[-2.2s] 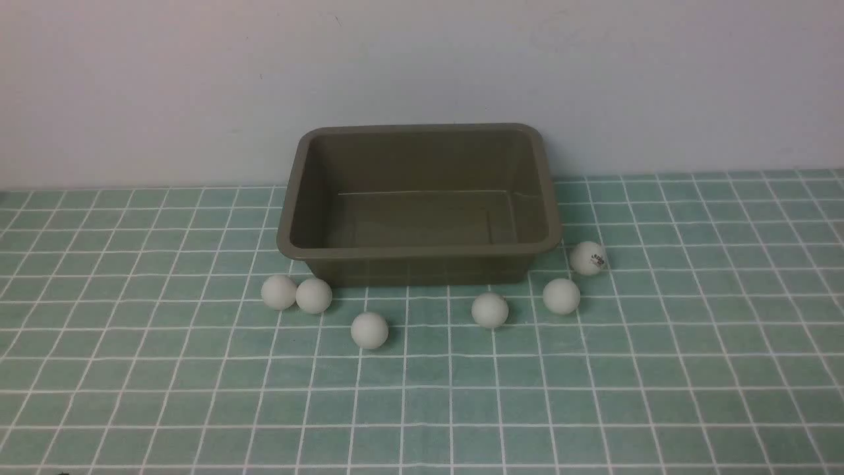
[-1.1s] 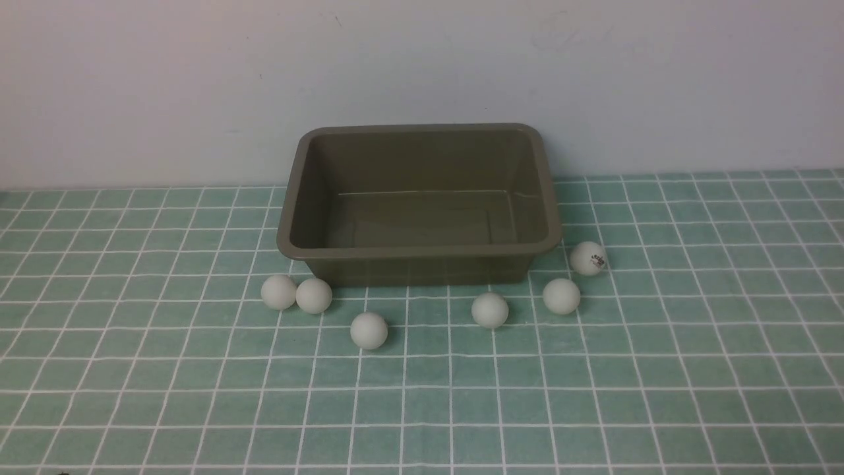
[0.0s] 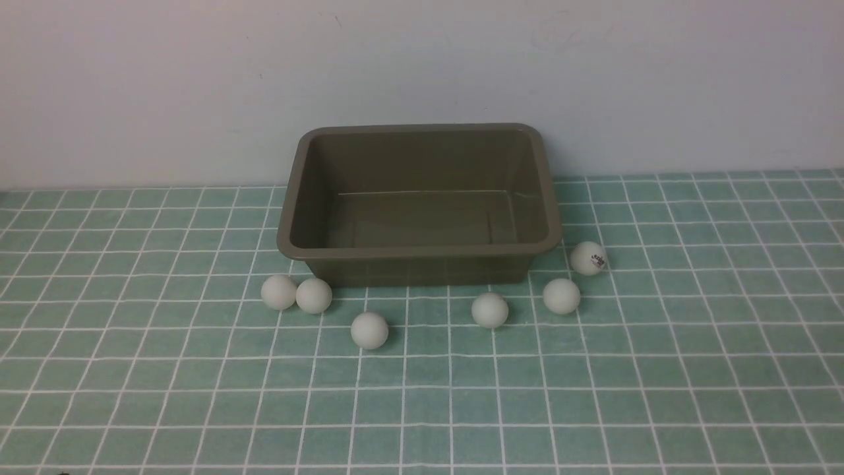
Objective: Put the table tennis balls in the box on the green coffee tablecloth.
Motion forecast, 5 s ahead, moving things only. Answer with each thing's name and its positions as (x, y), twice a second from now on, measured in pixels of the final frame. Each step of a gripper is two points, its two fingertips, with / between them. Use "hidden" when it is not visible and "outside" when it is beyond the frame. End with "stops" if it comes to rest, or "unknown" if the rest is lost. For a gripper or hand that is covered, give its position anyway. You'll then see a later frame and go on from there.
robot's left gripper: outside outside outside (26, 472)/(76, 466) (61, 444)/(89, 429) (105, 407)/(150, 422) (72, 362)/(121, 385) (57, 347)/(108, 370) (55, 344)/(107, 367) (62, 358)/(112, 382) (65, 365)/(114, 389)
robot's right gripper: outside outside outside outside outside outside outside (769, 347)/(795, 324) (693, 216)/(715, 201) (599, 225)/(626, 208) (579, 255)/(605, 242)

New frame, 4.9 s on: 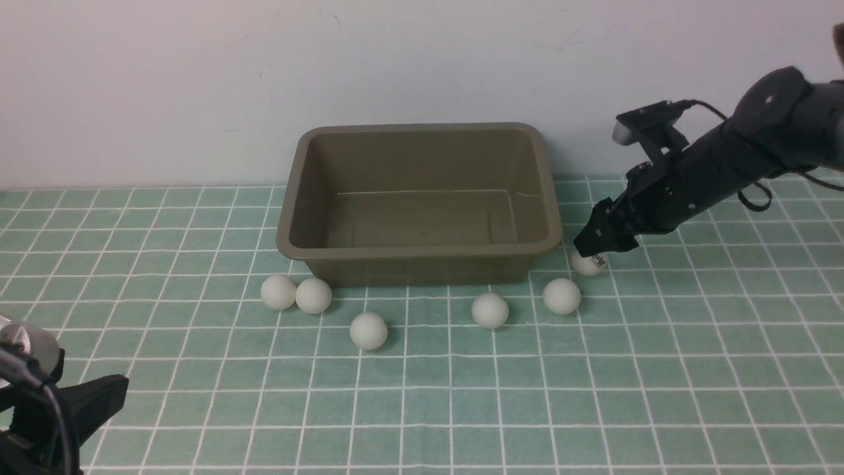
white table tennis ball: (588, 259) (588, 259) (588, 256) (566, 153) (525, 210) (489, 247) hidden hidden hidden (381, 260) (384, 258)
white table tennis ball: (561, 296) (561, 296) (561, 296) (561, 296) (561, 296) (561, 296) (561, 296) (561, 296) (561, 296) (557, 294) (596, 245)
robot's left gripper: (64, 365)/(114, 389) (67, 371)/(116, 395) (68, 371)/(117, 396) (68, 373)/(117, 398) (71, 379)/(119, 404) (75, 390)/(123, 416) stops
robot's right gripper: (580, 246)/(606, 234) (576, 260)/(601, 248) (575, 261)/(595, 252) (561, 163)/(582, 153) (516, 212)/(533, 200) (524, 184)/(547, 168) (614, 164)/(635, 148) (570, 282)/(589, 263) (551, 302)/(571, 285) (542, 300)/(562, 284) (564, 267)/(583, 253)

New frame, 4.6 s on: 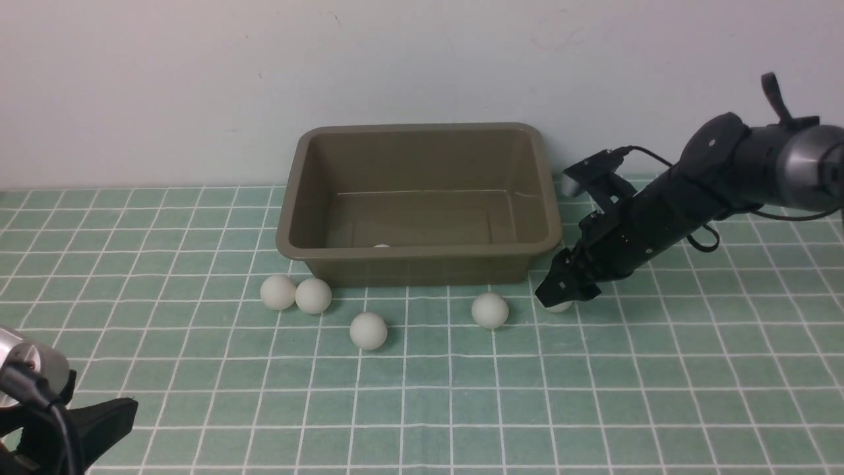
white table tennis ball: (381, 260) (385, 258) (385, 257) (384, 257) (384, 257) (368, 258) (350, 259) hidden hidden hidden hidden
white table tennis ball: (557, 294) (611, 227) (560, 190) (520, 205) (464, 239) (405, 258) (380, 259) stops
robot's left gripper: (74, 387)/(122, 413) (74, 387)/(122, 413) (74, 387)/(122, 413) (80, 402)/(126, 429) (80, 402)/(126, 429) (75, 391)/(123, 417) (68, 333)/(117, 351) (193, 260)/(224, 277) (186, 228)/(212, 252) (223, 250)/(243, 274) (247, 235)/(266, 256)
robot's right gripper: (542, 297)/(561, 284) (592, 233)/(613, 220) (523, 196)/(542, 178) (504, 224)/(525, 209) (509, 185)/(541, 159) (555, 117)/(593, 90) (593, 163)/(628, 136) (576, 176)/(606, 151) stops

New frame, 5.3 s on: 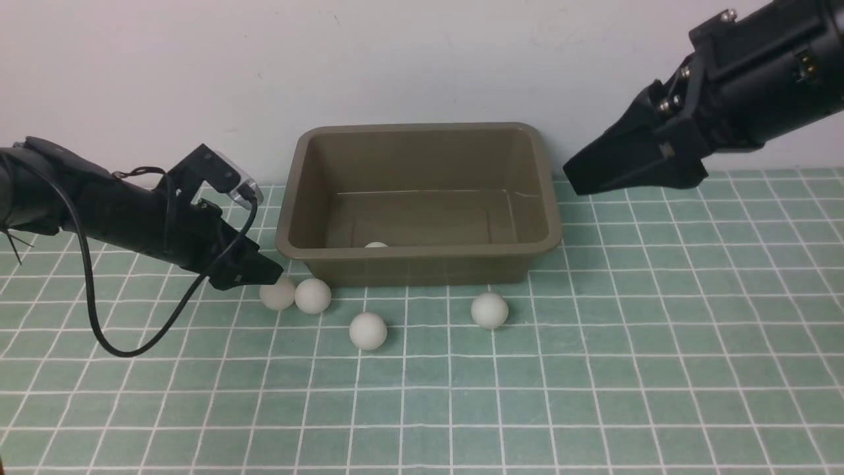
white table tennis ball: (376, 257) (376, 257) (376, 257) (376, 257) (376, 257) (382, 257) (411, 257) (441, 256) (464, 257) (469, 258) (451, 257)
white table tennis ball: (278, 292) (278, 292) (277, 289) (294, 255) (311, 222) (326, 195) (333, 193) (340, 192) stops
robot's left gripper: (259, 253)/(277, 273) (263, 259)/(281, 277) (265, 285)/(283, 301) (256, 277)/(269, 291) (285, 166)/(300, 181) (290, 189)/(310, 213) (152, 94)/(193, 120) (13, 109)/(64, 134) outside/(49, 143) stops
robot's right gripper: (575, 176)/(605, 150) (575, 174)/(605, 148) (575, 174)/(605, 148) (574, 170)/(605, 144) (573, 162)/(605, 137) (574, 158)/(606, 132) (572, 158)/(602, 130) (534, 205)/(564, 172) (544, 270)/(587, 258) (512, 304)/(556, 295) (503, 326)/(549, 316)

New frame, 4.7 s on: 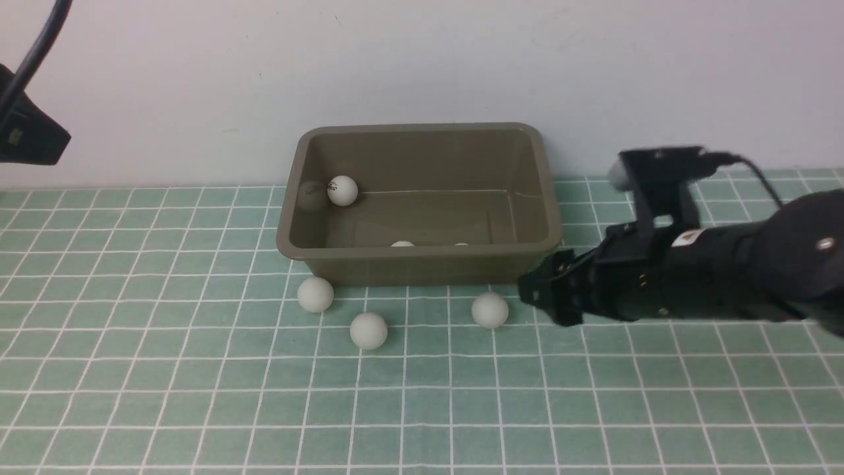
white table tennis ball: (402, 256) (385, 257) (375, 257) stops
white table tennis ball: (462, 259) (444, 256) (444, 256) (450, 256) stops
white table tennis ball: (489, 310) (489, 310) hidden hidden (474, 297) (501, 292) (508, 292) stops
robot's right gripper: (502, 316)/(545, 306) (495, 326)/(541, 314) (464, 319)/(508, 308) (469, 321)/(503, 313) (493, 325)/(494, 324) (515, 311)/(515, 311) (544, 316)/(544, 316) (562, 329)/(563, 329) (495, 303)/(538, 292) (501, 303)/(544, 296) (501, 289)/(544, 282)

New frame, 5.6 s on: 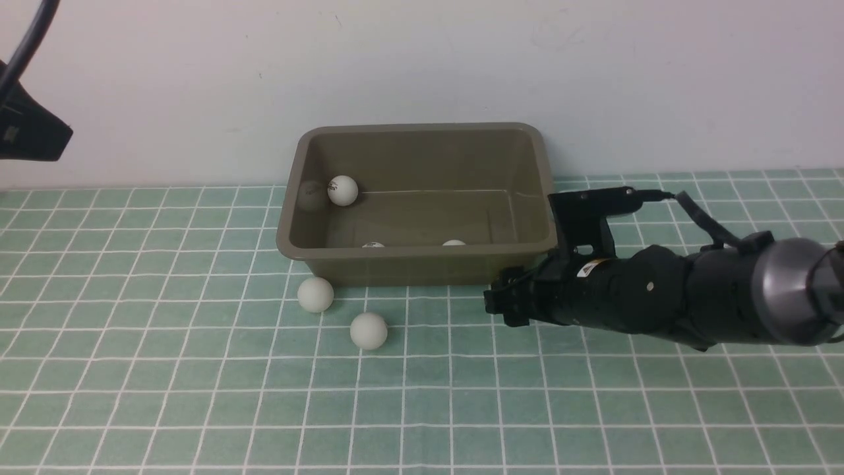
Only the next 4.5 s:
white table tennis ball: hidden hidden (509, 292) (509, 292) (508, 292) (505, 293) (498, 283) (482, 263) (458, 257) (434, 251)
robot's left gripper: outside/(51, 138) (10, 112)/(61, 136) (10, 112)/(61, 136) (9, 112)/(60, 136) (9, 112)/(60, 136) (9, 112)/(60, 137) outside/(51, 138) outside/(51, 138) (9, 112)/(60, 136) (69, 99)/(113, 122)
robot's right gripper: (499, 295)/(542, 289) (499, 301)/(542, 295) (495, 307)/(537, 299) (491, 297)/(533, 290) (491, 306)/(532, 298) (497, 305)/(526, 299) (489, 303)/(518, 292) (488, 257)/(518, 241) (451, 225)/(478, 208) (438, 207)/(478, 183)

